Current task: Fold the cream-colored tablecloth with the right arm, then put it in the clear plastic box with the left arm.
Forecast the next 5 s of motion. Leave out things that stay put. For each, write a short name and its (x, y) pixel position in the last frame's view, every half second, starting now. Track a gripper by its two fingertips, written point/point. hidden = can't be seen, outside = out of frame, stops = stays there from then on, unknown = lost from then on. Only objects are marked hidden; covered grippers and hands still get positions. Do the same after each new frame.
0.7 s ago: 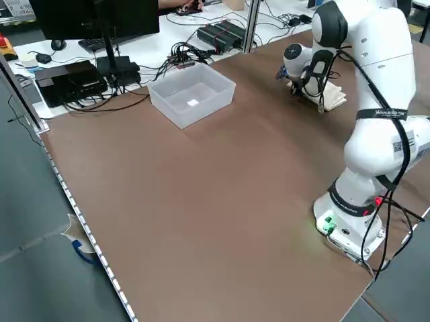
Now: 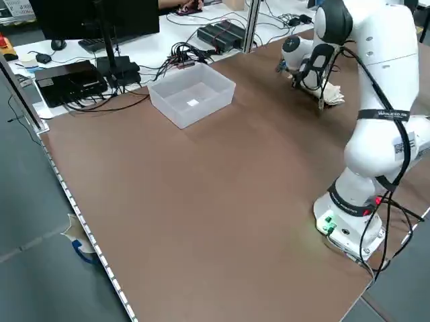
cream-colored tablecloth: (317, 88) (302, 81) (287, 74) (270, 70) (246, 78) (221, 86) (202, 91) (193, 91) stops
black robot gripper: (294, 86)/(298, 85) (281, 72)/(285, 70) (269, 57)/(273, 56) (254, 47)/(258, 46) (232, 57)/(236, 55) (210, 66)/(214, 64) (194, 73)/(198, 72) (188, 78)/(191, 76) (190, 76)/(193, 75) (192, 74)/(196, 73) (192, 59)/(204, 58)

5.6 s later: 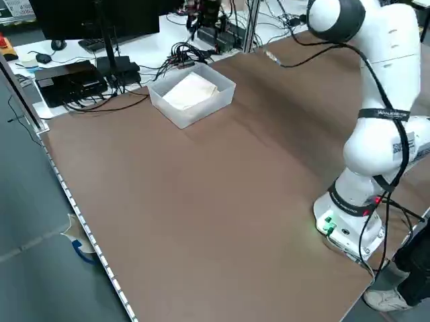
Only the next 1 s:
black robot gripper: (191, 38)/(216, 36) (211, 22)/(232, 17) (234, 15)/(256, 10)

